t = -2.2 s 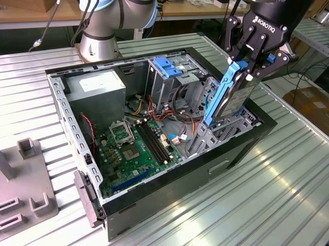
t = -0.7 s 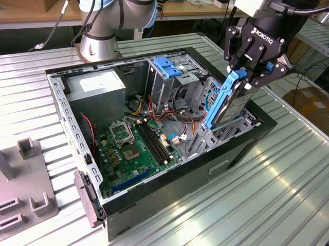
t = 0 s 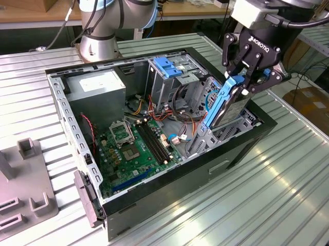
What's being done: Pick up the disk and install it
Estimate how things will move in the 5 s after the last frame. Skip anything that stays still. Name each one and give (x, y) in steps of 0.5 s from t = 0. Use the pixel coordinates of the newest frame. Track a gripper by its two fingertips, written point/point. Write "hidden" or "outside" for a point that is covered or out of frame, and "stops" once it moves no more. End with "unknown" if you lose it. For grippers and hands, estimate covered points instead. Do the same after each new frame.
hard disk in blue caddy: (232, 104) (227, 113) (221, 123) (214, 133) stops
gripper: (228, 90)/(237, 99) (225, 99)/(233, 108) (220, 106)/(231, 117) (220, 106)/(231, 117) (223, 110)/(227, 114) (225, 112)/(225, 112) (225, 112)/(225, 112) (225, 112)/(225, 112) (226, 111)/(226, 111) (229, 110)/(229, 110) (231, 109)/(231, 109)

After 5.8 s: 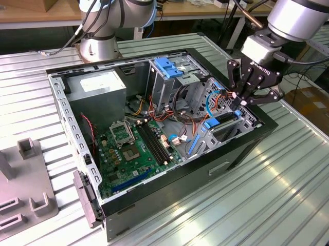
gripper: (236, 107)/(236, 108) (238, 107)/(238, 107) (240, 105)/(241, 105) (242, 103)/(242, 103) (244, 101)/(244, 101) (245, 101)/(245, 101) (247, 98)/(247, 98) (248, 96)/(248, 96) (249, 94)/(249, 94) (248, 92)/(251, 93) (247, 91)/(252, 94)

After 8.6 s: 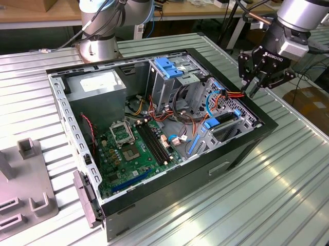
gripper: (244, 91)/(252, 94) (244, 91)/(252, 94) (244, 91)/(252, 94) (243, 91)/(251, 93) (242, 91)/(250, 93) (243, 92)/(248, 93) (246, 91)/(248, 91) (246, 91)/(248, 91) (245, 91)/(248, 91) (242, 92)/(244, 93) (242, 92)/(244, 93)

